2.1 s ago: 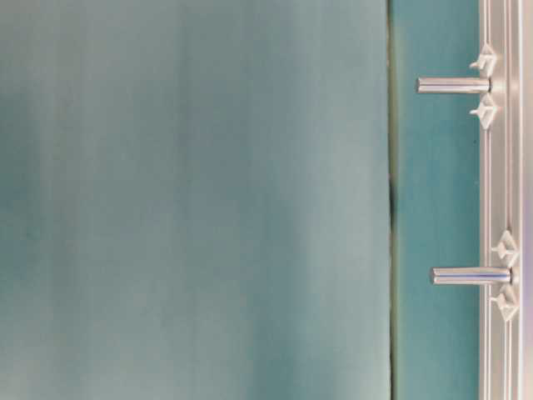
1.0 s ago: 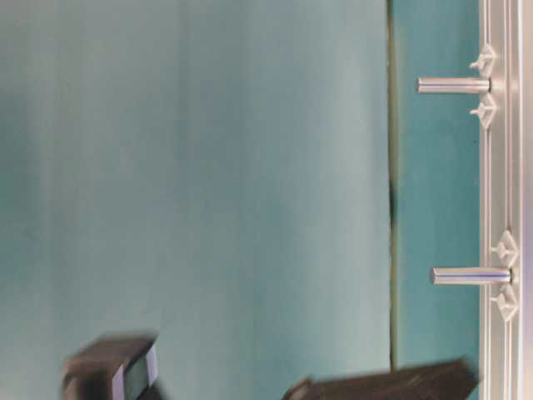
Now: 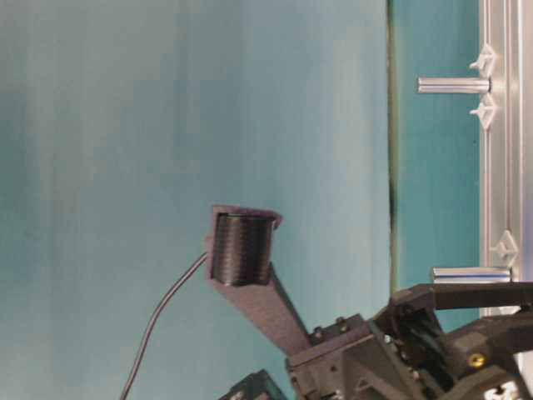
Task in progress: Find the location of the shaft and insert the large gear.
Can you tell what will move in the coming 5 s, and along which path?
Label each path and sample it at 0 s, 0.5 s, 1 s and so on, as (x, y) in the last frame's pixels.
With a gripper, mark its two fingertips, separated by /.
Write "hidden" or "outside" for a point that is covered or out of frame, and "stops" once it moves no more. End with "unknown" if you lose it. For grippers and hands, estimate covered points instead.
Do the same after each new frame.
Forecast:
large blue gear: hidden hidden hidden hidden hidden hidden hidden (484, 226) (400, 149) (380, 102) (402, 84)
robot's left gripper: outside outside outside outside outside outside outside (428, 203)/(471, 205) (316, 135)/(344, 128) (331, 91)/(364, 78) (354, 69)/(392, 54)

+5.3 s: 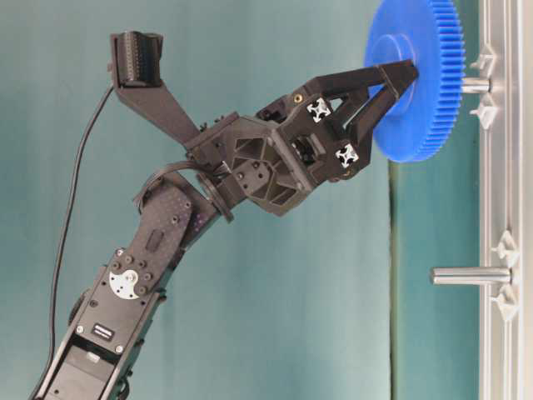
large blue gear: (414, 73) (412, 83) (412, 87) (418, 82) (417, 79) (416, 77) (416, 81) (417, 82) (418, 83) (443, 84) (473, 84)
robot's left gripper: (357, 68)/(396, 53) (361, 93)/(396, 80) (367, 90)/(405, 80) (371, 73)/(411, 62) (357, 67)/(393, 52) (359, 70)/(391, 49) (375, 100)/(408, 85) (374, 115)/(406, 101) (365, 95)/(396, 79) (361, 97)/(395, 77) (357, 96)/(392, 72)

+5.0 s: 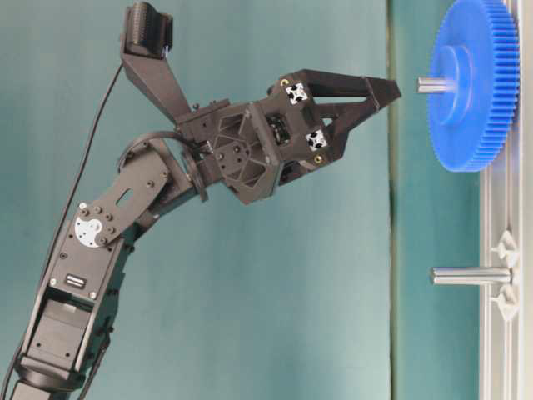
robot's left gripper: (357, 96)/(392, 72) (362, 76)/(399, 44) (353, 76)/(386, 41) (305, 102)/(327, 72) (223, 164)/(221, 143) (203, 209)/(194, 199) (219, 224)/(213, 219) stops

